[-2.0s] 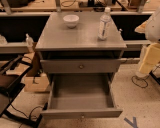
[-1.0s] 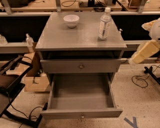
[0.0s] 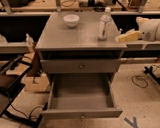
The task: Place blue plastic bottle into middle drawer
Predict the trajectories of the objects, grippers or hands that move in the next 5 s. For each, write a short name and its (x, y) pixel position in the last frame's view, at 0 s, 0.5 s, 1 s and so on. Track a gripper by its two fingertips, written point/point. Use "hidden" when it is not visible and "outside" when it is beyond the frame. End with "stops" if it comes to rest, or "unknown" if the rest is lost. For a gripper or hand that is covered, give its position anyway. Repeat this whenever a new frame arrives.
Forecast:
clear plastic bottle with white cap: (104, 24) (104, 24) (104, 24) (104, 24) (104, 24) (104, 24) (104, 24) (102, 24) (100, 24) (99, 18) (100, 14)
robot gripper with yellow fingers: (116, 39)/(137, 18) (115, 40)/(136, 19) (112, 39)/(132, 18) (107, 34)/(126, 16) (102, 31)/(120, 15) (97, 29)/(113, 15) (93, 26)/(107, 16) (93, 26)/(102, 19) (93, 25)/(99, 20) (91, 21)/(96, 15) (92, 17)/(97, 11)

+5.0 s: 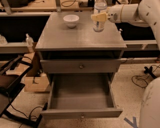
clear plastic bottle with white cap: (100, 14) (104, 18) (105, 37) (103, 40) (99, 42) (91, 59) (83, 72) (81, 76) (78, 79) (73, 84) (67, 88)
robot gripper with yellow fingers: (92, 17)/(97, 11) (95, 22)/(101, 15) (97, 42)/(102, 33) (95, 45)/(100, 36) (91, 47)/(96, 39) (83, 63)/(88, 56) (76, 75)/(80, 68) (74, 79)/(78, 72) (72, 82)/(76, 75) (67, 87)/(70, 81) (62, 92)/(65, 86)

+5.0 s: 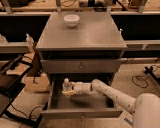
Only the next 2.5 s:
clear plastic bottle with white cap: (67, 88) (67, 90) (67, 92) (66, 92) (66, 92) (66, 94)
robot gripper with yellow fingers: (62, 92)/(65, 86) (62, 93)/(65, 87) (62, 94)/(64, 88) (62, 95)/(64, 89) (62, 95)/(64, 89) (62, 101)/(67, 84)

